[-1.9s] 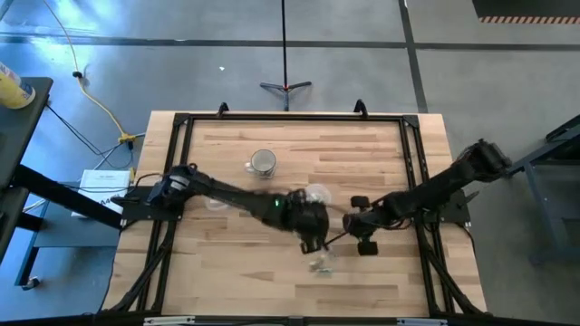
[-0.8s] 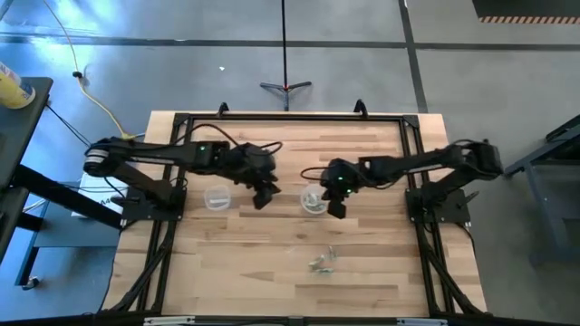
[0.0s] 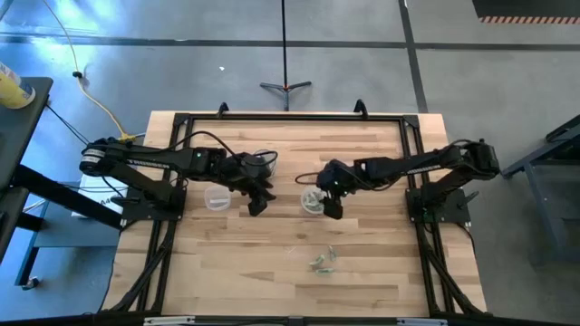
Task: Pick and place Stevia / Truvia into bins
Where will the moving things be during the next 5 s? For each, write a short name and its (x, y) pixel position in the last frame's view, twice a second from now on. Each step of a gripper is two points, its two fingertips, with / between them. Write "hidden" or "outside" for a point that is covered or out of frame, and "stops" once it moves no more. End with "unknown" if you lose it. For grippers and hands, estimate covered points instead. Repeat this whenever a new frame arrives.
green and white sweetener packet: (317, 262) (317, 262) hidden hidden hidden (320, 249) (320, 207) (318, 204) (317, 202) stops
robot's left gripper: (273, 186)/(277, 198) (296, 232)/(297, 246) (314, 258)/(315, 272) (315, 257)/(318, 270) (316, 254)/(317, 260) (318, 229)/(318, 231) (314, 192)/(314, 194) (308, 193)/(311, 205) (297, 235)/(300, 249) (284, 252)/(291, 262) (272, 242)/(278, 253)
robot's right gripper: (318, 202)/(320, 190) (350, 226)/(348, 213) (366, 242)/(366, 229) (369, 245)/(370, 231) (369, 242)/(370, 228) (366, 234)/(368, 221) (359, 221)/(363, 209) (357, 226)/(360, 213) (348, 250)/(342, 238) (338, 259)/(336, 246) (330, 257)/(332, 245)

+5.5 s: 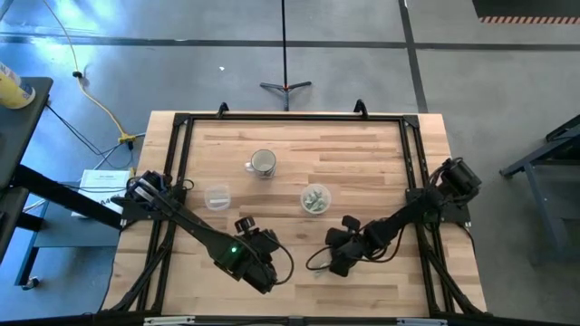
green and white sweetener packet: (322, 268) (322, 268) (322, 268) (322, 268) (322, 268) (322, 268) hidden hidden hidden (316, 203) (316, 202)
robot's left gripper: (265, 237)/(271, 248) (266, 231)/(271, 243) (263, 238)/(269, 249) (264, 242)/(271, 253) (311, 254)/(314, 266) (321, 265)/(323, 277) (320, 264)/(324, 276) (321, 261)/(322, 265) (318, 222)/(319, 223) (317, 191)/(318, 192) (308, 195)/(311, 207)
robot's right gripper: (333, 247)/(334, 243) (330, 231)/(330, 231) (313, 199)/(313, 199) (311, 200)/(314, 189) (358, 224)/(359, 209) (373, 227)/(376, 213) (373, 226)/(377, 212) stops

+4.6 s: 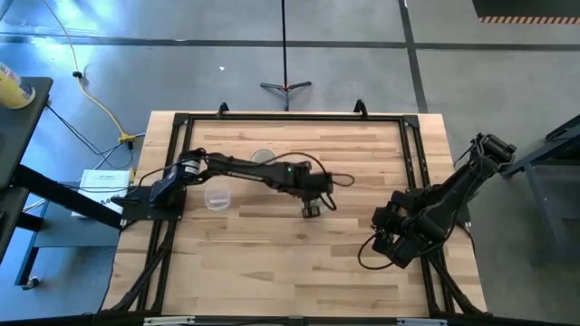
robot's left gripper: (315, 190)/(316, 192) (307, 199)/(311, 212) (305, 195)/(311, 213) (313, 226)/(307, 245) (278, 198)/(267, 215) (243, 198)/(233, 212) (230, 201)/(222, 212) stops
robot's right gripper: (371, 224)/(376, 210) (370, 223)/(376, 209) (371, 204)/(375, 191) (379, 205)/(375, 193) (388, 196)/(380, 185) (385, 194)/(378, 182) (373, 201)/(373, 192) (375, 206)/(376, 197) stops

